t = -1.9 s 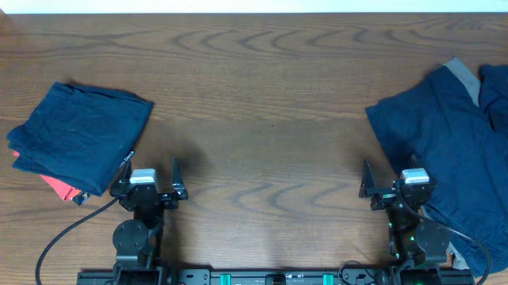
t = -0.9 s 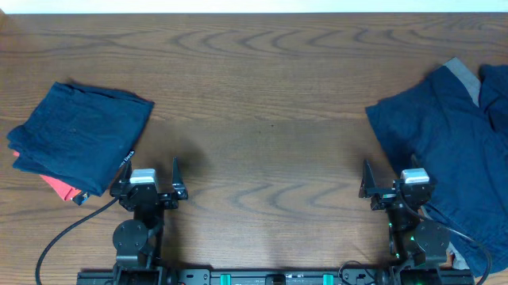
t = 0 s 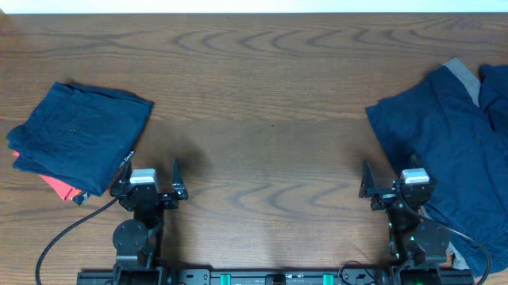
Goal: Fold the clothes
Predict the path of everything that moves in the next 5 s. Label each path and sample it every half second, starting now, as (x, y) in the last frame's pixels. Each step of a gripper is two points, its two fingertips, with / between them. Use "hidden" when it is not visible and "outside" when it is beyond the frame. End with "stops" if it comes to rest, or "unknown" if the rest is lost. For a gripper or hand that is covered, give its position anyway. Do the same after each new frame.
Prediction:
navy blue shorts: (456, 154) (456, 154) (456, 154) (456, 154) (457, 153) (466, 148) (442, 137) (394, 125) (371, 119) stops
gray shorts: (471, 160) (471, 160) (471, 160) (471, 160) (471, 160) (461, 160) (445, 161) (429, 162) (418, 162) stops
robot's left gripper: (131, 162)/(174, 159) (132, 162)/(175, 159) (142, 174)/(181, 169) (142, 166)/(182, 159) (143, 168)/(183, 160) (144, 168)/(183, 160) (144, 168)/(183, 160) (143, 164)/(183, 157) (150, 158)/(188, 149) (214, 155)/(245, 146) (287, 162)/(313, 158)
robot's right gripper: (366, 160)/(410, 156) (367, 160)/(410, 156) (366, 157)/(407, 156) (367, 126)/(406, 128) (376, 133)/(400, 133) (402, 115)/(402, 115) (412, 74)/(412, 74) (298, 35)/(302, 33) (335, 78)/(373, 79) (419, 121)/(459, 140) (419, 125)/(458, 146)

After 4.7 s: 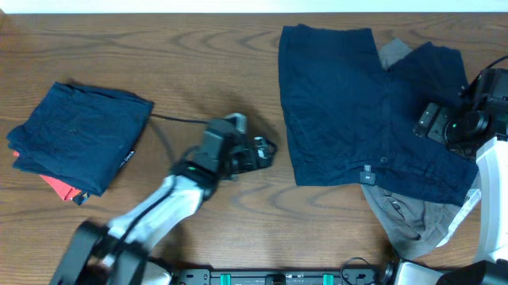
navy blue shorts: (368, 118) (368, 119) (360, 117) (316, 114) (272, 112) (255, 111) (257, 112) (252, 124) (250, 137) (251, 141) (251, 141)
gray shorts: (416, 162) (416, 162) (413, 162) (401, 160) (388, 159) (402, 151) (435, 139) (459, 140) (465, 142) stops
robot's left gripper: (249, 154)/(278, 147) (303, 167)/(317, 165) (294, 140)/(294, 140) (154, 104)/(162, 83) (225, 178)/(249, 162) (256, 187)/(272, 183) (247, 195)/(249, 194) (207, 200)/(217, 193) (201, 217)/(224, 200) (186, 205)/(210, 187) (183, 196)/(208, 179)
robot's right gripper: (420, 125)/(459, 145) (418, 126)/(458, 146) (418, 126)/(458, 146) (417, 125)/(456, 146) (378, 132)/(391, 135) (335, 156)/(344, 156) (386, 132)/(406, 138) (438, 124)/(459, 146) (367, 144)/(393, 158) (359, 157)/(384, 171) (311, 127)/(343, 121)

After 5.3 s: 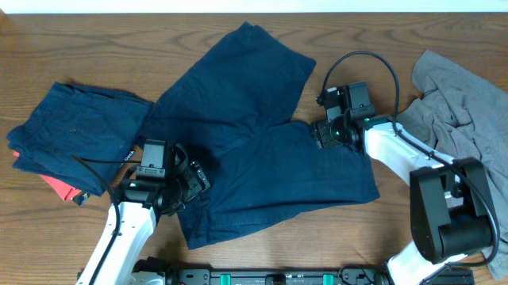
navy blue shorts: (251, 141) (290, 137) (302, 136) (302, 136) (302, 136) (299, 131) (293, 125) (289, 125) (284, 125) (279, 125) (273, 118)
robot's left gripper: (183, 196)/(208, 178) (186, 186)/(210, 169) (201, 226)/(229, 202) (232, 247)/(258, 218) (242, 245)/(262, 212) (244, 222)/(248, 215) (224, 201)/(228, 195) (222, 203)/(226, 198) (216, 209)/(216, 209) (207, 195)/(208, 194) (186, 143)/(187, 142)
robot's right gripper: (312, 132)/(332, 126) (370, 126)/(371, 126) (357, 122)/(393, 129) (365, 126)/(404, 134) (365, 126)/(404, 135) (370, 149)/(409, 164) (365, 184)/(399, 208) (380, 188)/(403, 217) (390, 201)/(390, 201) (418, 149)/(418, 149) (369, 73)/(369, 73)

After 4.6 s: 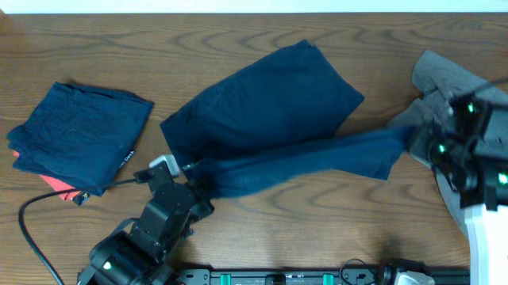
navy blue shorts: (278, 125) (271, 116) (265, 108) (260, 109) (265, 125) (275, 149) (275, 154) (278, 151) (272, 147) (245, 151) (247, 151)
robot's left gripper: (203, 184)/(204, 184) (181, 131)/(181, 130) (176, 102)/(178, 97) (175, 123)/(189, 96) (184, 161)/(201, 132) (187, 204)/(213, 178) (167, 210)/(192, 181) (190, 201)/(196, 193) (185, 164)/(186, 164) (180, 138)/(181, 137) (181, 132)/(182, 131)
robot's right gripper: (415, 132)/(415, 132) (362, 66)/(362, 66) (318, 49)/(333, 49) (315, 93)/(334, 93) (338, 127)/(355, 128) (372, 149)/(387, 152) (368, 124)/(388, 126) (341, 125)/(360, 124) (313, 131)/(316, 130) (231, 175)/(234, 173) (249, 158)/(256, 155)

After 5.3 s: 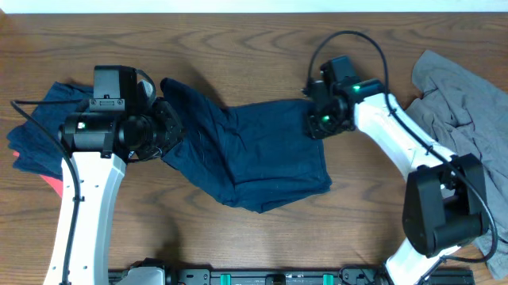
navy blue shorts: (249, 150) (267, 149) (277, 154) (277, 156) (278, 157) (292, 160) (320, 167) (325, 169) (334, 171) (283, 139) (210, 130)
robot's left gripper: (181, 132)/(182, 131) (226, 125)/(227, 125) (299, 135)/(300, 135) (251, 92)/(277, 82) (226, 97)/(251, 89) (212, 147)/(237, 140) (207, 175)/(236, 167) (249, 139)/(279, 131) (288, 157)/(312, 155) (261, 137)/(262, 137) (87, 92)/(88, 92)
robot's right gripper: (307, 133)/(315, 131) (312, 154)/(318, 152) (311, 155)/(319, 153) (344, 129)/(358, 129) (289, 146)/(305, 141) (291, 182)/(313, 177) (327, 137)/(355, 137) (323, 142)/(352, 141) (324, 144)/(352, 143) (328, 141)/(358, 140) (337, 134)/(369, 132)

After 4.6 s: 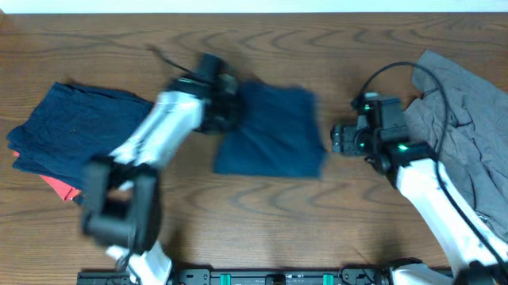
navy blue shorts: (270, 131) (194, 130) (119, 129) (85, 128) (78, 128) stops
robot's left gripper: (235, 124)/(236, 124) (65, 104)/(66, 104) (30, 165)/(49, 126) (118, 111)/(152, 89) (156, 159)/(198, 152) (139, 175)/(184, 174) (130, 189)/(176, 191) stops
robot's right gripper: (333, 134)/(364, 132) (337, 136)/(368, 134) (337, 140)/(369, 138) (327, 131)/(363, 129) (365, 152)/(398, 162) (379, 154)/(420, 161) (375, 174)/(415, 183) (381, 162)/(425, 164) (372, 154)/(417, 149) (364, 162)/(408, 154) (364, 162)/(408, 154)

